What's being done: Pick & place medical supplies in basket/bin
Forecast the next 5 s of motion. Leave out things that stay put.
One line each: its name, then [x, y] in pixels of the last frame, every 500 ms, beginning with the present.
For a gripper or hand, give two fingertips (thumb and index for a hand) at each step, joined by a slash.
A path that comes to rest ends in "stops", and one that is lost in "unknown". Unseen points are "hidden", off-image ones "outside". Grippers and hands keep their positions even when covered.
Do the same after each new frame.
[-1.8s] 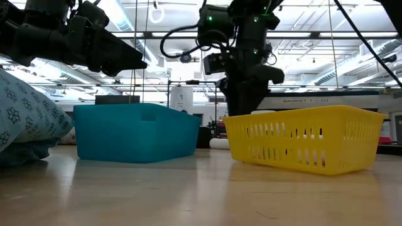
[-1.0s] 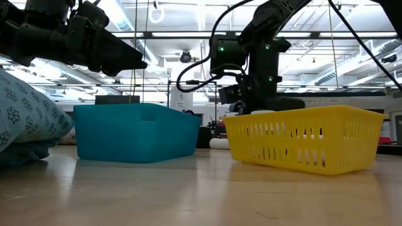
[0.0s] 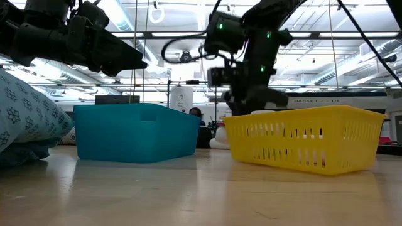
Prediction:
white gauze roll: [234, 138] [189, 48] [179, 65] [169, 82] [161, 96] hidden hidden hidden hidden hidden hidden
robot's left gripper: [147, 64]/[142, 55] [147, 64]/[142, 55] [147, 63]/[142, 53] [147, 63]/[142, 53] [147, 64]/[142, 54] [147, 64]/[142, 55] [146, 67]/[140, 58] [146, 71]/[139, 62] [146, 71]/[140, 61] [152, 73]/[148, 61] [192, 77]/[191, 70]
robot's right gripper: [236, 141]/[235, 140] [188, 48]/[188, 49] [160, 79]/[160, 80] [165, 100]/[165, 101] [159, 95]/[158, 99] [153, 72]/[152, 82] [165, 13]/[159, 29] outside [245, 17]/[239, 31] [299, 31]/[289, 44] [308, 39]/[297, 51]

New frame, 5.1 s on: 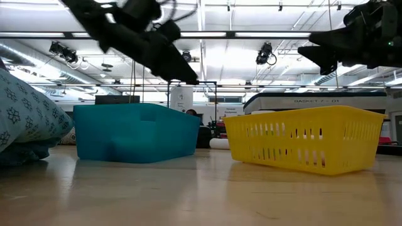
human hand: outside outside outside outside [91, 15]/[166, 32] [182, 40]/[263, 86] [192, 9]/[270, 91] outside outside outside outside
robot's left gripper: [199, 82]/[198, 77] [225, 112]/[224, 116] [225, 128]/[223, 132] [215, 128]/[210, 130] [218, 133]/[212, 136] [224, 135]/[217, 138] [223, 136]/[217, 139] [218, 137]/[218, 137] [223, 134]/[221, 136] [234, 127]/[230, 129] [242, 124]/[243, 125]

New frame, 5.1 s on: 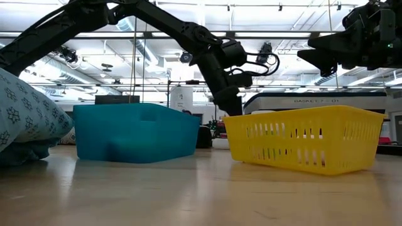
robot's left gripper: [241, 124]/[243, 125] [222, 125]/[216, 125] [233, 121]/[229, 121] [242, 117]/[243, 112] [274, 43]/[269, 32] outside [268, 8]/outside [189, 51]/[193, 43] [169, 69]/[172, 63] [165, 66]/[167, 61] [164, 63]/[165, 57]
robot's right gripper: [307, 44]/[297, 54] [307, 49]/[297, 59] [306, 50]/[296, 59] [306, 50]/[296, 60] [304, 46]/[295, 57] [304, 34]/[294, 46] [304, 37]/[294, 49] [277, 43]/[271, 53] [216, 82]/[217, 87] [215, 120]/[217, 121] [228, 142]/[228, 142]

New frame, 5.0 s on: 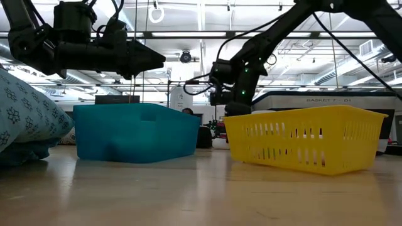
white gauze roll: [227, 144] [224, 143] [209, 114] [185, 54] [169, 31] [166, 27] [167, 31] [167, 41] [166, 51] [165, 60] [154, 87]
robot's left gripper: [164, 63]/[165, 57] [164, 63]/[165, 58] [164, 63]/[165, 58] [165, 48]/[162, 38] [163, 33]/[158, 21] [168, 24]/[166, 19] [169, 29]/[168, 28] [170, 40]/[169, 39] [169, 44]/[168, 43] [168, 55]/[168, 54] [153, 91]/[152, 89]
robot's right gripper: [228, 142]/[228, 142] [225, 147]/[225, 146] [208, 119]/[208, 119] [181, 49]/[181, 50] [164, 31]/[165, 32] [161, 24]/[161, 25] [166, 32]/[168, 39] [173, 44]/[177, 52] outside [244, 4]/[238, 24] [267, 11]/[260, 30]

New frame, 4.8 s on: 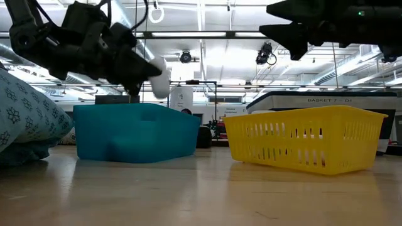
white gauze roll: [159, 77] [146, 102] [146, 117] hidden hidden hidden hidden hidden hidden hidden hidden
robot's left gripper: [162, 74]/[161, 72] [148, 104]/[147, 102] [145, 114]/[136, 107] [172, 85]/[163, 75] [190, 42]/[186, 31] [192, 34]/[189, 24] [192, 32]/[190, 22] [182, 46]/[183, 38] [155, 84]/[165, 85] [142, 96]/[152, 100] [132, 109]/[139, 115]
robot's right gripper: [266, 9]/[259, 28] [267, 14]/[259, 32] [267, 22]/[259, 39] [267, 28]/[259, 44] [266, 29]/[259, 45] [266, 29]/[259, 45] [266, 29]/[259, 45] [267, 40]/[260, 54] [267, 40]/[260, 53] [259, 48]/[256, 58] [258, 49]/[253, 59]

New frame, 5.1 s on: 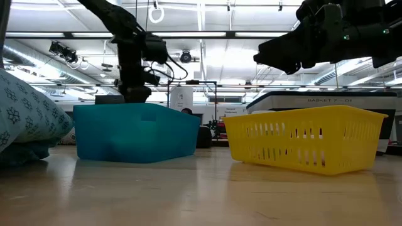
folded patterned cloth: [100, 135] [100, 135] [102, 135] [104, 134] [117, 114] [117, 114] [144, 90] [220, 52] [274, 47] [291, 67] [295, 75]
robot's left gripper: [131, 112]/[137, 117] [118, 125]/[122, 131] [115, 143]/[118, 150] [117, 130]/[118, 131] [124, 99]/[125, 100] [123, 99]/[124, 100] [151, 67]/[152, 68] [214, 22]/[215, 22] [262, 31]/[263, 31] [279, 65]/[280, 65] [281, 78]/[283, 77]
robot's right gripper: [258, 48]/[253, 58] [259, 49]/[253, 59] [259, 49]/[253, 59] [259, 49]/[253, 59] [271, 15]/[259, 30] [315, 13]/[302, 29] [327, 32]/[312, 47] [322, 31]/[313, 42] [333, 18]/[318, 30] outside/[332, 14] outside/[330, 16]

